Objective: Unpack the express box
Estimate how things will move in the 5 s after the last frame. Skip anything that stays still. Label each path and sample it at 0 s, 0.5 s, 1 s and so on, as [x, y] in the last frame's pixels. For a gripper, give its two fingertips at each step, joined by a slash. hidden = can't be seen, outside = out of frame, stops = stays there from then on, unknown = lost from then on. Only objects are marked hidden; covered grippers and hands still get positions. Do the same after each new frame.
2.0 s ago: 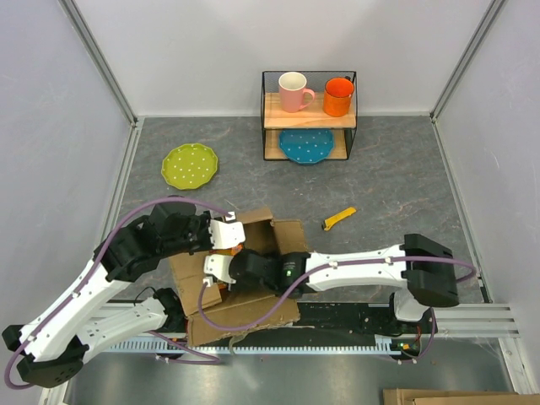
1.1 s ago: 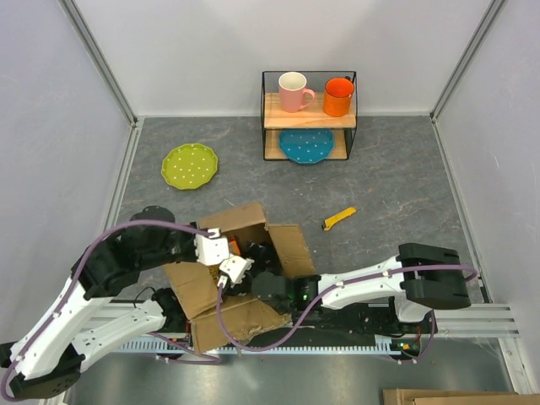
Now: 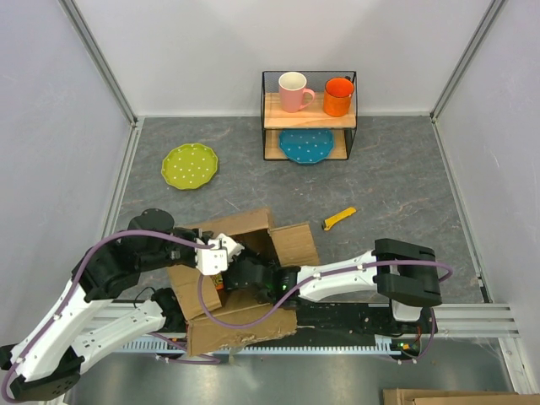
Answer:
brown cardboard box: [240, 275] [240, 277] [240, 272] [243, 244] [250, 230] [255, 224] [259, 221] [259, 217] stops
orange snack carton: [229, 269] [229, 271] [229, 266] [235, 246] hidden hidden hidden hidden [247, 220] stops
slim black box: [251, 278] [248, 281] [249, 278] [249, 261] [258, 249] [261, 244] [262, 244] [266, 241] [270, 239] stops
robot's left gripper: [214, 238]/[214, 238] [218, 237]/[218, 237] [215, 233]/[215, 248] [220, 215]/[221, 251] [226, 210]/[234, 243] [234, 189]/[250, 219] [229, 187]/[244, 216] [226, 175]/[238, 205] [171, 156]/[194, 183] [175, 183]/[194, 209] [188, 187]/[206, 209]
robot's right gripper: [228, 247]/[234, 241] [235, 238]/[235, 238] [232, 255]/[244, 237] [242, 238]/[254, 229] [247, 219]/[261, 217] [248, 219]/[261, 221] [244, 218]/[257, 221] [241, 217]/[254, 221] [246, 218]/[255, 221] stops

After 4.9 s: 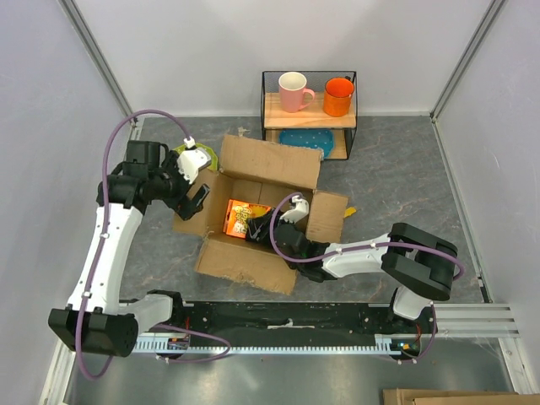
brown cardboard box: [259, 214] [258, 215] [257, 215] [258, 214] [257, 219] [267, 225] stops
orange snack carton: [249, 220] [248, 220] [247, 220] [249, 218] [248, 218] [256, 216] [262, 214] stops
slim black box: [270, 239] [270, 239] [270, 239] [272, 239] [274, 240] [287, 237] [295, 235] stops
robot's left gripper: [183, 185]/[202, 207] [186, 193]/[203, 213] [168, 179]/[187, 200] [180, 183]/[189, 194] [173, 182]/[192, 206] [207, 212]/[207, 212] [214, 216]/[216, 220] [222, 221]/[232, 237] [199, 202]/[219, 224] [210, 200]/[230, 218] [227, 210]/[227, 210]
robot's right gripper: [249, 219]/[258, 221] [248, 220]/[257, 222] [247, 220]/[255, 222] [245, 222]/[252, 224] [243, 224]/[250, 226] [245, 228]/[252, 230] [245, 229]/[252, 230] [243, 228]/[251, 230] [243, 228]/[250, 229] [243, 229]/[250, 230] [236, 235]/[246, 234]

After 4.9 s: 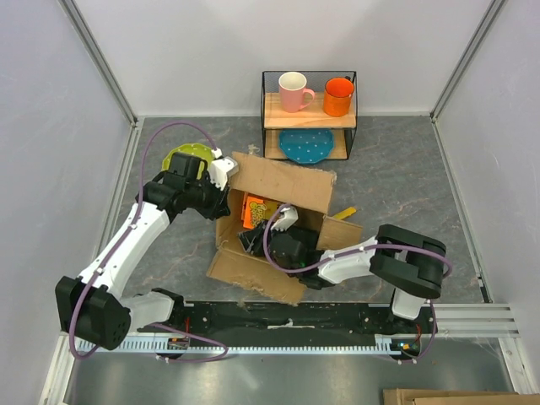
brown cardboard box: [272, 229] [261, 226] [252, 232] [251, 237] [252, 244] [251, 247] [246, 245] [245, 241] [243, 237] [240, 237] [236, 239]
orange snack carton: [266, 214] [268, 215] [246, 225] [248, 237] [248, 245] [247, 245] [245, 237] [255, 243] [257, 249] [250, 247] [247, 243]
slim black box: [295, 236] hidden hidden hidden hidden [259, 271] [257, 270] [258, 267] [259, 265] hidden hidden
robot's left gripper: [227, 210]/[229, 212] [218, 207]/[219, 207] [207, 215]/[208, 215] [205, 223]/[206, 224] [208, 227]/[209, 228] [207, 229]/[208, 230] [204, 224]/[205, 224] [208, 218]/[208, 219] [203, 212]/[204, 213] [197, 212]/[197, 212] [194, 213]/[195, 213]
robot's right gripper: [238, 233]/[247, 233] [238, 224]/[257, 213] [239, 227]/[262, 208] [233, 228]/[256, 210] [230, 232]/[245, 220] [239, 226]/[239, 225] [242, 218]/[242, 218] [260, 197]/[260, 197] [287, 180]/[287, 180] [206, 246]/[226, 216] [222, 258]/[240, 234]

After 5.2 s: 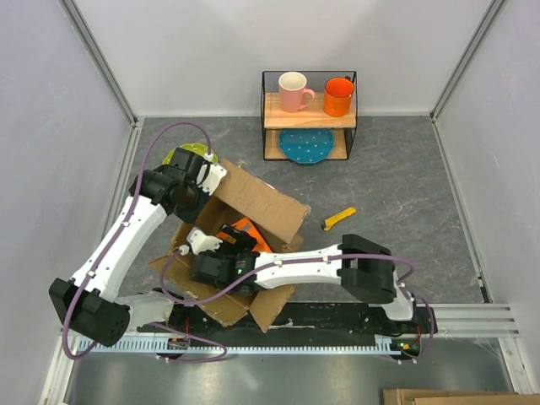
orange snack carton: [246, 241] [249, 240] [251, 236] [278, 217] [335, 192] [357, 197] [361, 211] [363, 214] stops
robot's left gripper: [193, 216]/[193, 217] [193, 218]/[194, 218] [193, 218]/[193, 218] [192, 217]/[193, 218] [194, 214]/[195, 215] [195, 214]/[196, 215] [196, 216]/[197, 217] [197, 216]/[198, 216] [198, 215]/[199, 216] [198, 217]/[198, 218] [197, 206]/[198, 207]
robot's right gripper: [228, 255]/[244, 232] [234, 253]/[248, 235] [234, 238]/[244, 229] [240, 226]/[251, 216] [360, 172]/[375, 173] [364, 184]/[376, 187] [357, 192]/[375, 197] [355, 168]/[384, 174] [224, 216]/[253, 187] [231, 262]/[247, 233] [245, 274]/[260, 248]

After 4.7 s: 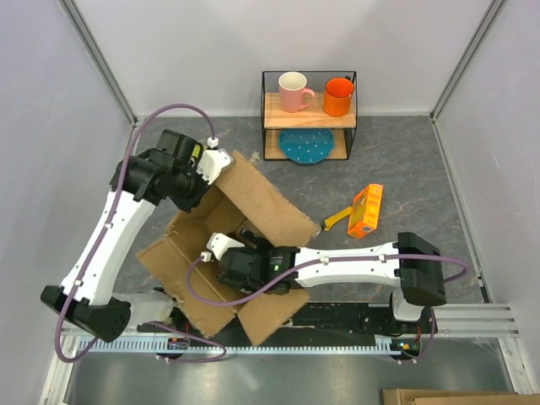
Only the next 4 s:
brown cardboard box: [230, 245] [230, 249] [229, 248] [231, 249] [235, 252] [228, 227] [222, 208] [218, 208] [215, 203]
slim black box: hidden hidden hidden hidden hidden hidden [313, 214] [311, 227] [307, 235]
robot's left gripper: [197, 202]/[198, 203] [198, 210]/[199, 211] [195, 208]/[196, 209] [194, 209]/[195, 210] [198, 226]/[199, 227] [188, 207]/[188, 208] [173, 187]/[187, 195] [180, 185]/[203, 195] [183, 182]/[205, 194]
robot's right gripper: [245, 272]/[260, 245] [238, 274]/[254, 249] [232, 263]/[247, 244] [236, 256]/[245, 245] [234, 258]/[241, 248] [262, 212]/[274, 203] [307, 205]/[319, 202] [298, 224]/[308, 221] [295, 228]/[311, 224]

